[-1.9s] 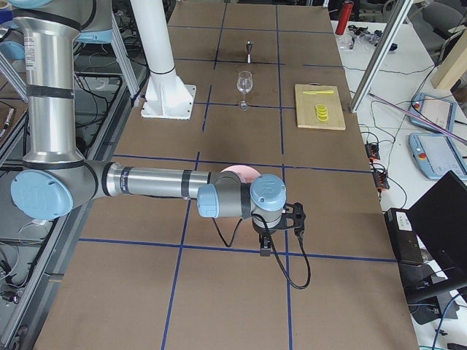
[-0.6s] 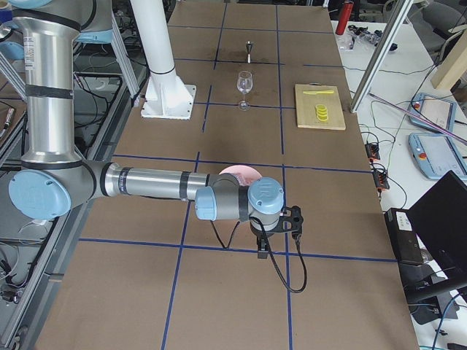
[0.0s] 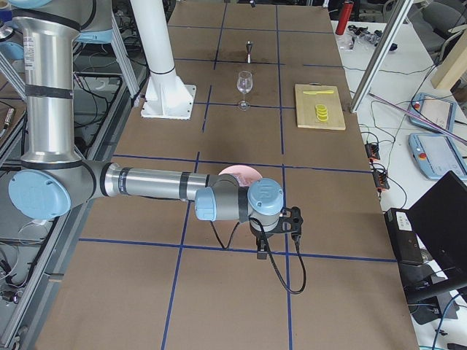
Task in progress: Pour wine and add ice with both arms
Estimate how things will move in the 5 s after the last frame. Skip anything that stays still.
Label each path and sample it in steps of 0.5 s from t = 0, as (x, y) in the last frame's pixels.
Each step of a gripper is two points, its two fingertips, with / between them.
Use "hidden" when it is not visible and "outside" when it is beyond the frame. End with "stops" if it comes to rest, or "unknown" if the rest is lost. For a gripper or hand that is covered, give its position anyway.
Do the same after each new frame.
robot's left gripper: (256, 1)/(254, 6) (252, 8)/(250, 14) (243, 24)/(243, 28) (237, 32)/(238, 38) (240, 38)/(241, 44) (243, 45)/(243, 52) (245, 47)/(245, 54) (246, 47)/(247, 55) (249, 49)/(249, 56) (251, 48)/(252, 55) (253, 48)/(254, 53)
robot's right gripper: (262, 225)/(261, 252) (262, 225)/(262, 251) (263, 223)/(263, 249) (269, 216)/(270, 242) (272, 211)/(273, 237) (273, 206)/(274, 232) (273, 203)/(274, 229) (276, 183)/(274, 208) (275, 165)/(271, 188) (274, 158)/(269, 181) (273, 155)/(268, 178)

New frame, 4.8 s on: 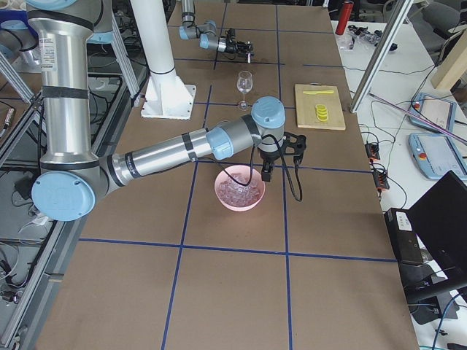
steel jigger: (249, 52) (249, 52) (249, 51) (250, 47) (250, 43) (251, 39) (253, 35) (257, 34) (256, 38) (254, 43) (251, 49)
robot's left gripper: (253, 48)/(254, 53) (253, 48)/(254, 53) (254, 50)/(255, 52) (255, 48)/(255, 50) (256, 43)/(257, 45) (259, 37)/(259, 39) (261, 35)/(260, 37) (265, 34)/(264, 36) (265, 39)/(264, 42) (262, 46)/(261, 48) (258, 54)/(256, 57)
robot's right gripper: (273, 155)/(268, 178) (273, 155)/(268, 178) (273, 155)/(268, 178) (273, 155)/(268, 177) (272, 153)/(268, 175) (269, 144)/(264, 165) (264, 143)/(259, 163) (254, 157)/(248, 176) (250, 159)/(245, 177) stops

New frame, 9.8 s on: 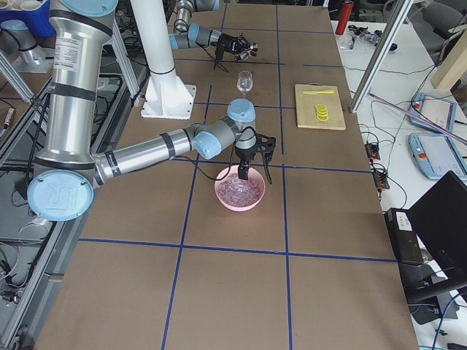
steel jigger: (247, 52) (247, 50) (248, 48) (248, 46) (248, 44) (247, 42) (248, 37) (249, 33) (250, 29) stops
robot's left gripper: (258, 50)/(257, 54) (257, 49)/(256, 53) (257, 48)/(256, 52) (258, 46)/(257, 50) (258, 45)/(257, 48) (256, 43)/(255, 46) (257, 40)/(255, 43) (256, 34)/(255, 37) (258, 29)/(256, 32) stops
robot's right gripper: (251, 160)/(245, 179) (251, 160)/(245, 179) (251, 160)/(246, 179) (251, 160)/(246, 179) (251, 160)/(246, 179) (251, 160)/(245, 179) (251, 160)/(245, 179) (250, 161)/(245, 179) (250, 165)/(245, 183) (250, 174)/(246, 191) (249, 176)/(244, 194)

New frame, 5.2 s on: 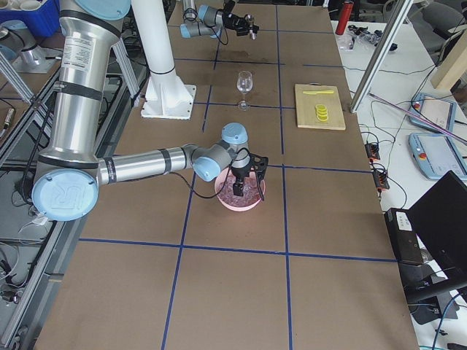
steel jigger: (251, 27) (251, 27) (251, 27) (251, 28) (251, 28) (251, 29) (251, 29) (251, 33) (251, 36) (251, 39) (250, 42)
clear ice cube: (236, 195) (236, 195) (236, 191) (236, 187) (235, 181) (235, 174) (235, 174) (235, 173) (238, 166) (244, 156) (249, 146)
robot's left gripper: (259, 28)/(258, 30) (259, 28)/(258, 31) (259, 28)/(258, 31) (259, 29)/(258, 31) (259, 29)/(258, 31) (259, 29)/(258, 31) (258, 30)/(257, 32) (258, 33)/(257, 35) (258, 39)/(257, 41) stops
robot's right gripper: (246, 177)/(241, 195) (243, 180)/(238, 196) (242, 183)/(239, 193) (242, 185)/(240, 190) (240, 175)/(239, 179) (240, 170)/(238, 175) (240, 170)/(238, 174) (240, 169)/(239, 174) (242, 163)/(241, 168) (250, 150)/(248, 155) (256, 140)/(255, 146)

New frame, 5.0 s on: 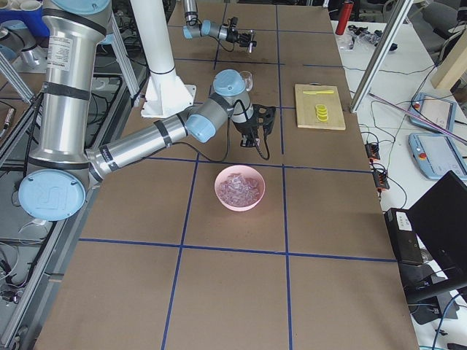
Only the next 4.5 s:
steel jigger: (250, 42) (249, 44) (248, 45) (247, 47) (248, 49) (248, 51) (248, 52) (248, 52) hidden hidden
clear ice cube: (249, 146) (248, 144) (248, 142) (249, 141) (249, 140) (249, 139) (250, 135) (252, 131) (253, 121) (254, 106)
robot's left gripper: (257, 42)/(257, 44) (254, 45)/(254, 47) (254, 46)/(254, 48) (254, 48)/(253, 49) (253, 48)/(253, 50) (253, 48)/(253, 51) (252, 48)/(250, 54) (250, 48)/(247, 55) (247, 44)/(244, 52) (242, 42)/(238, 50)
robot's right gripper: (256, 140)/(255, 146) (256, 138)/(255, 144) (256, 136)/(255, 141) (256, 135)/(255, 140) (256, 135)/(255, 140) (256, 133)/(255, 139) (257, 128)/(256, 134) (258, 124)/(256, 129) (259, 118)/(258, 123) (260, 103)/(259, 108)

